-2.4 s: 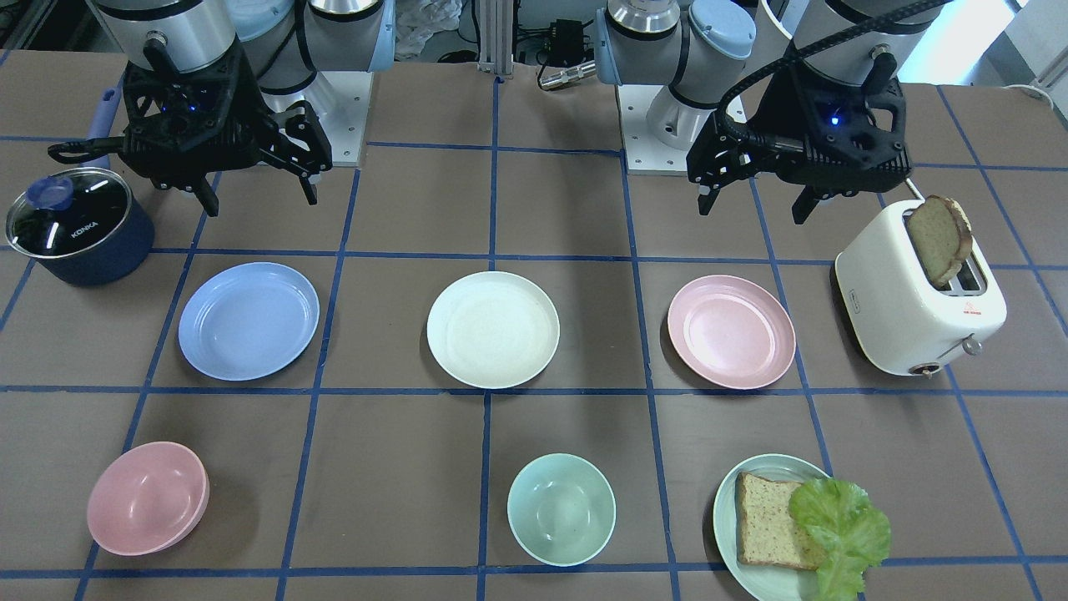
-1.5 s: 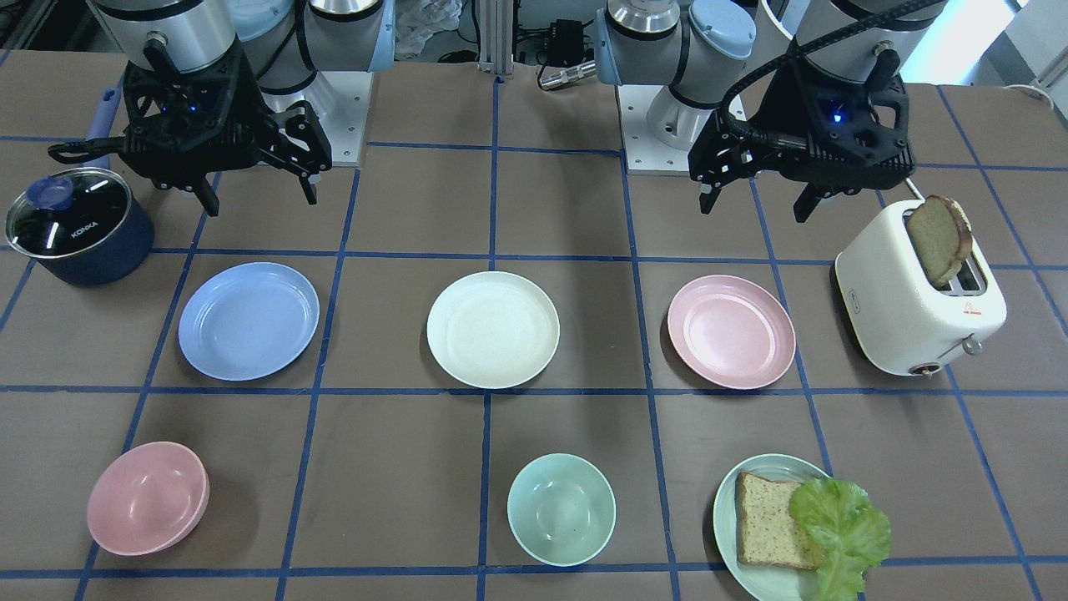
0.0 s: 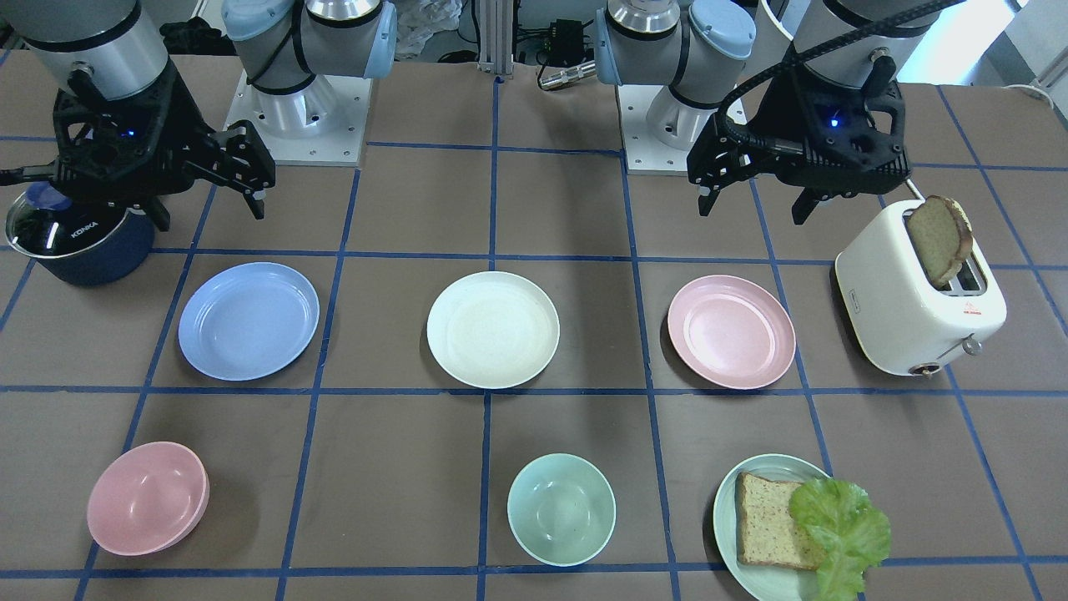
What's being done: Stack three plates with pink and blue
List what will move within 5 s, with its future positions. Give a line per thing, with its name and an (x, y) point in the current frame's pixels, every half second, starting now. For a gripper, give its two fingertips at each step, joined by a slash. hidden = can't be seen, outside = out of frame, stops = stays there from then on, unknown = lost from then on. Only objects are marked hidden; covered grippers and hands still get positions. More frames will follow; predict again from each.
pink plate: (731, 332) (731, 332) (731, 332) (731, 332) (731, 333) (729, 341) (727, 349) (688, 348) (618, 340) (547, 332) (503, 323)
robot's left gripper: (791, 217)/(706, 209) (790, 216)/(705, 209) (764, 231)/(687, 224) (713, 295)/(651, 290) (703, 319)/(648, 315) (684, 335)/(657, 333) (677, 340)/(667, 339) (659, 346)/(655, 346) (619, 338)/(615, 338) (497, 328)/(494, 329) (433, 322)/(430, 322)
robot's right gripper: (246, 218)/(161, 228) (207, 234)/(124, 243) (189, 267)/(112, 277) (196, 297)/(129, 305) (200, 304)/(135, 311) (198, 309)/(136, 316) (181, 319)/(121, 324) (185, 325)/(131, 329) (190, 329)/(145, 333) (199, 328)/(161, 332) (197, 331)/(163, 334)

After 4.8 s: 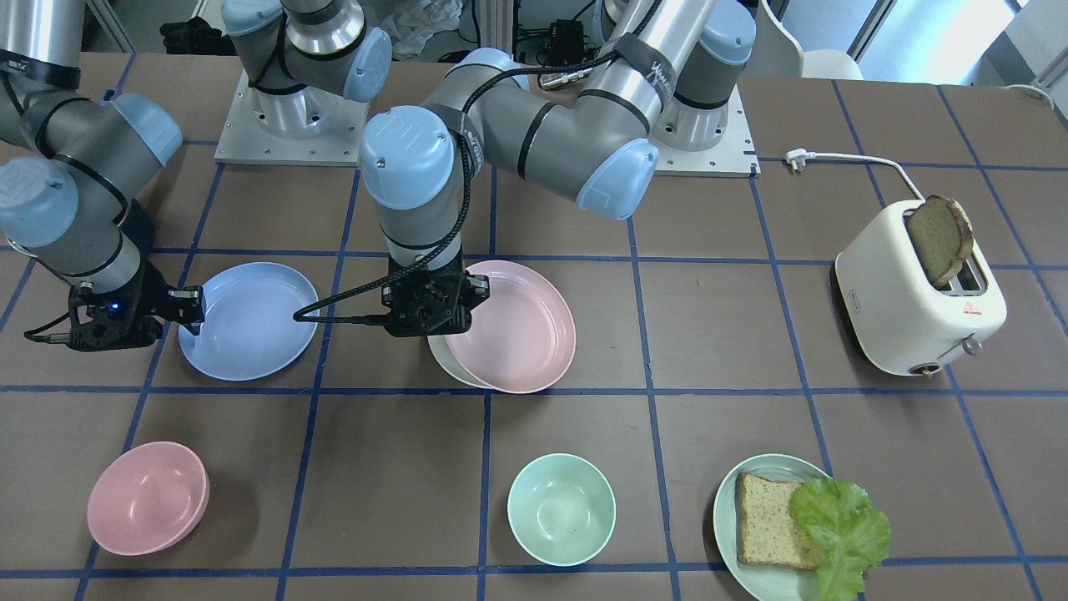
blue plate: (249, 321) (249, 321) (247, 324) (243, 329) (240, 334) (236, 339) (232, 343) (263, 344) (323, 341) (378, 336) (418, 325)
robot's left gripper: (447, 324)/(444, 325) (433, 316)/(430, 317) (436, 316)/(432, 317) (450, 312)/(407, 316) (492, 315)/(420, 315) (621, 307)/(542, 299) (718, 256)/(635, 249) (748, 243)/(669, 237) (769, 240)/(690, 237) stops
robot's right gripper: (198, 329)/(162, 332) (195, 333)/(166, 336) (192, 336)/(173, 338) (188, 337)/(175, 338) (179, 337)/(174, 338) (153, 338)/(149, 339) (150, 340)/(147, 341) (175, 334)/(172, 334) (239, 330)/(236, 330) (311, 319)/(308, 319) (365, 304)/(362, 304)

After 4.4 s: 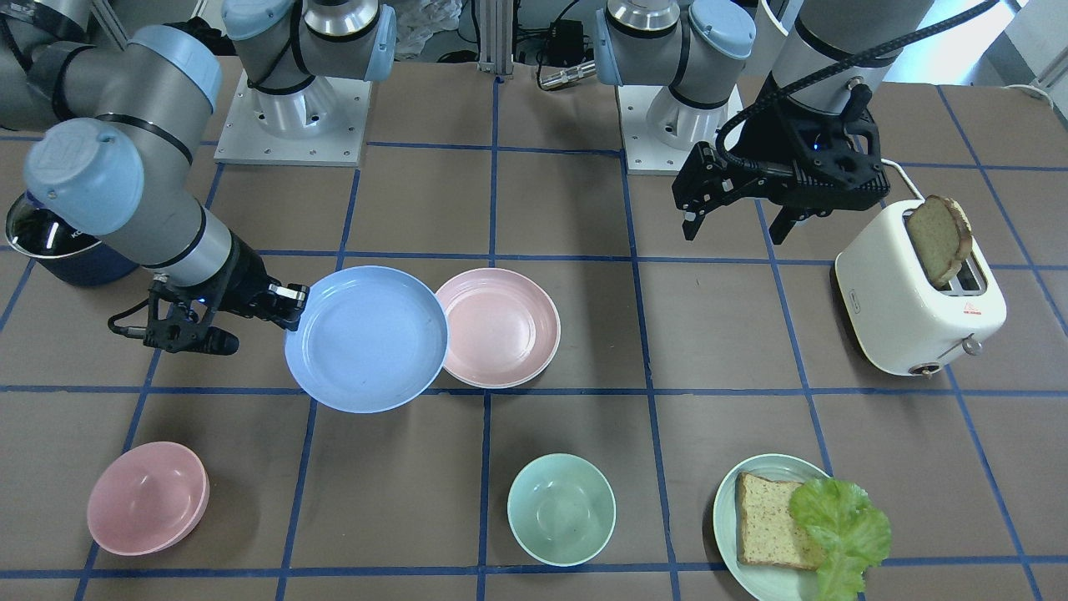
blue plate: (367, 339) (407, 328) (446, 316) (474, 310) (489, 309) (490, 314) (491, 319) stops
robot's right gripper: (293, 323)/(290, 323) (352, 309)/(349, 308) (391, 297)/(388, 297) (415, 295)/(413, 295) (426, 295)/(424, 295) (429, 300)/(426, 300) (430, 303)/(426, 302) (444, 305)/(419, 302) (452, 315)/(402, 311) (411, 298)/(352, 299) (342, 285)/(279, 289)

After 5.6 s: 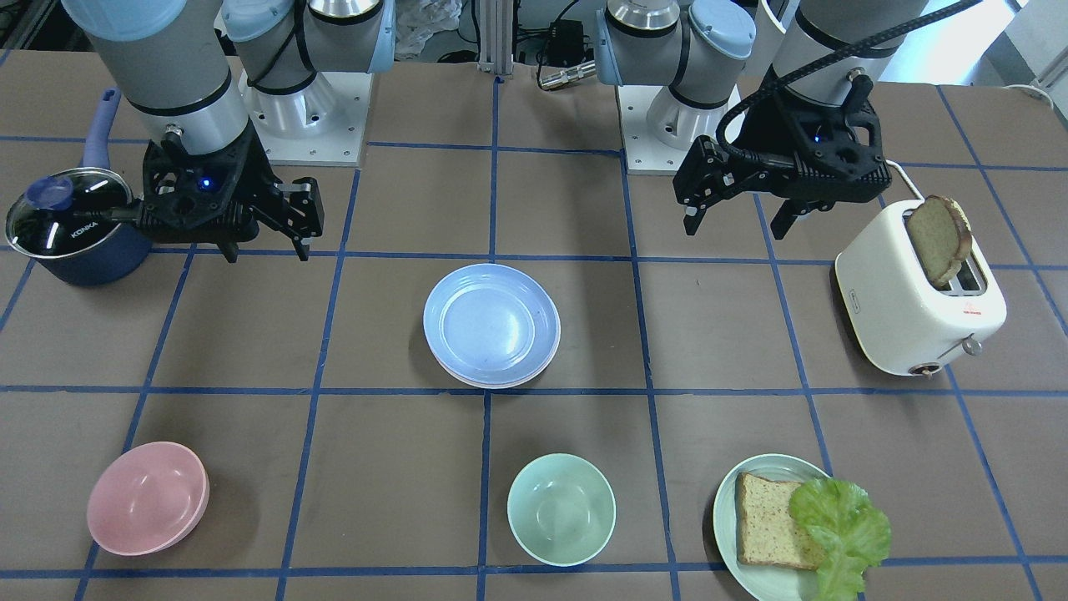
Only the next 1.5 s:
robot's right gripper: (306, 231)/(241, 233) (313, 196)/(243, 199) (317, 187)/(242, 191) (314, 186)/(237, 190)

